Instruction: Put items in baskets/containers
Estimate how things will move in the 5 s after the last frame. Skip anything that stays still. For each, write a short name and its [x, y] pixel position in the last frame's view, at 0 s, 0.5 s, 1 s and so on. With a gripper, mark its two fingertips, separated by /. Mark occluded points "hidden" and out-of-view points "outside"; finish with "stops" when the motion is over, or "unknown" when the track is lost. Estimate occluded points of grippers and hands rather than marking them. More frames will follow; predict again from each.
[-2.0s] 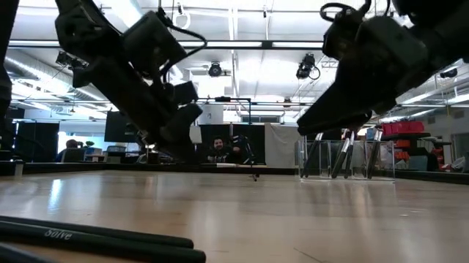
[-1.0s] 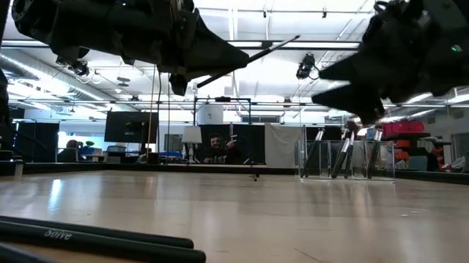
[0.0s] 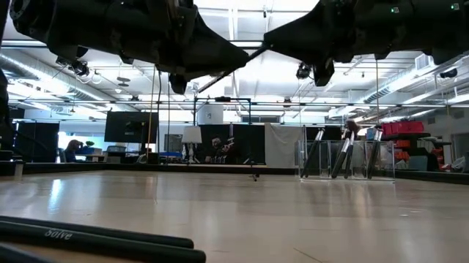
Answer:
thin black makeup brush: [244, 62] [338, 73] [337, 79] [320, 122] [315, 142] [319, 144] stops
fluffy black makeup brush: [255, 178] [255, 178] [255, 178] [255, 178] [255, 178] [255, 178] [255, 178] [255, 178] [253, 177] [249, 177] [235, 181]
robot's left gripper: [246, 62]/[248, 58] [241, 76]/[248, 61] [242, 78]/[249, 64] [242, 78]/[249, 64] [242, 78]/[249, 64] [242, 79]/[249, 64] [241, 122]/[254, 116] [239, 170]/[259, 171] [242, 177]/[255, 177] [239, 195]/[240, 195] [221, 202]/[222, 203]
robot's right gripper: [266, 40]/[266, 41] [345, 56]/[345, 57] [345, 63]/[345, 64] [316, 110]/[316, 110] [310, 118]/[314, 121] [310, 87]/[316, 95] [330, 71]/[325, 82] [367, 38]/[358, 52] [362, 37]/[355, 49] stops

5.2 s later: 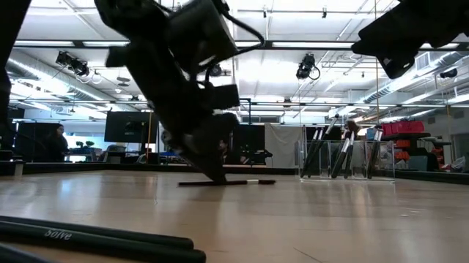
fluffy black makeup brush: [227, 183] [221, 184] [221, 184] [222, 184] [229, 184] [236, 184] [238, 178] [250, 138] [289, 60] [305, 45] [299, 44]
robot's left gripper: [203, 203]/[203, 203] [196, 198]/[198, 202] [212, 193]/[215, 198] [204, 203]/[206, 206] [220, 200]/[221, 201] [234, 191]/[238, 194] [235, 204]/[235, 204] [256, 149]/[256, 148] [292, 62]/[292, 60] [301, 41]/[302, 39] [298, 55]/[301, 48]
robot's right gripper: [360, 37]/[353, 49] [359, 36]/[353, 48] [359, 36]/[353, 48] [354, 39]/[349, 50] [353, 35]/[348, 46] [353, 35]/[348, 46] [353, 34]/[348, 45] [359, 94]/[353, 103] [312, 86]/[310, 101] [308, 31]/[306, 45] [312, 30]/[312, 32]

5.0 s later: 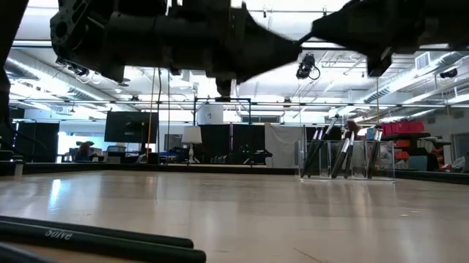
fluffy black makeup brush: [299, 44] [359, 69] [381, 105] [371, 135] [374, 142] stops
fine-tipped black makeup brush: [66, 229] [66, 229] [66, 229] [66, 229] [66, 229] [66, 229] [66, 229] [67, 225] [77, 215] [99, 208] [167, 198]
flat-tipped black makeup brush: [15, 255] [15, 255] [15, 255] [15, 255] [15, 255] [15, 255] [15, 255] [21, 256] [29, 259] hidden hidden
robot's left gripper: [298, 55]/[301, 48] [284, 107]/[294, 95] [283, 107]/[294, 95] [283, 108]/[294, 96] [282, 109]/[293, 98] [282, 110]/[293, 99] [223, 86]/[215, 67] [47, 179]/outside [70, 206]/[27, 219] [68, 223]/[51, 231] [156, 206]/[156, 206]
robot's right gripper: [312, 30]/[312, 32] [367, 55]/[367, 56] [381, 90]/[382, 91] [371, 120]/[372, 121] [368, 122]/[375, 124] [349, 80]/[356, 85] [363, 31]/[349, 53] [345, 52]/[334, 72] [325, 59]/[318, 76] [325, 59]/[319, 76] [327, 95]/[316, 109]

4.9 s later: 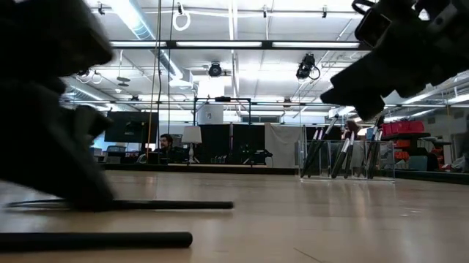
fine-tipped black makeup brush: [120, 205] [226, 184] [271, 167] [303, 106] [308, 5] hidden [288, 27] [284, 72] [302, 79] [328, 73] [345, 111]
robot's left gripper: [108, 225]/[107, 226] [232, 176]/[232, 175] [256, 155]/[257, 154] [245, 111]/[246, 105] outside outside [275, 23]/[276, 21] [284, 63]/[285, 60] [284, 63]/[286, 59] [254, 88]/[262, 79] [248, 114]/[259, 110]
robot's right gripper: [331, 82]/[322, 97] [299, 154]/[289, 157] [280, 166]/[279, 166] [306, 131]/[306, 132] outside outside [311, 134]/[306, 139] [287, 83]/[284, 92] [272, 81]/[272, 82] [317, 70]/[318, 71] [341, 98]/[342, 99]

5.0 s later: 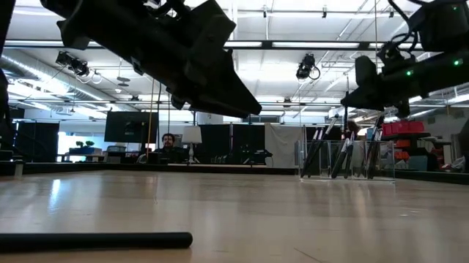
fine-tipped black makeup brush: [346, 113] [341, 133] [338, 140] [339, 141] [341, 145] stops
robot's left gripper: [248, 114]/[259, 110] [249, 114]/[260, 109] [249, 114]/[260, 109] [249, 114]/[260, 109] [248, 105]/[258, 99] [209, 1]/outside outside outside stops
robot's right gripper: [341, 101]/[342, 101] [336, 116]/[336, 117] [332, 127]/[333, 128] [331, 127]/[335, 130] [329, 106]/[336, 112] [327, 66]/[330, 72] [334, 41]/[334, 48] [327, 54]/[327, 58] stops

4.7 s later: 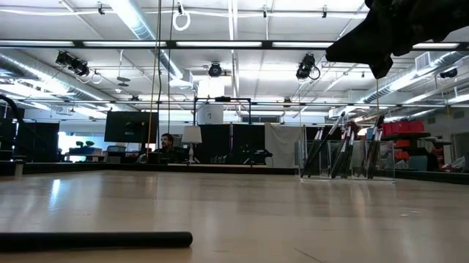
black Solve makeup brush: [66, 242] [66, 242] [67, 234] [84, 211] [108, 201] [122, 198] [136, 195] [149, 192] [215, 145] [267, 87] [270, 2]
flat-tipped black makeup brush: hidden hidden [95, 257] [114, 217] [128, 207] [128, 207] [127, 207] [127, 207] [127, 207] [126, 208] [122, 210]
robot's left gripper: outside outside outside outside [48, 77]/[39, 87] [114, 125]/[121, 128] [108, 77]/[114, 71] [116, 72]/[121, 66] [116, 71]/[121, 64] [174, 89]/[180, 81] [252, 4]/outside
robot's right gripper: [327, 53]/[326, 57] [327, 54]/[327, 58] [328, 56]/[328, 60] [328, 65]/[327, 69] [320, 39]/[315, 47] [226, 61]/[226, 71] [125, 154]/[139, 156] [153, 205]/[156, 203] [212, 201]/[212, 201] [264, 78]/[264, 79] [286, 11]/[286, 12]

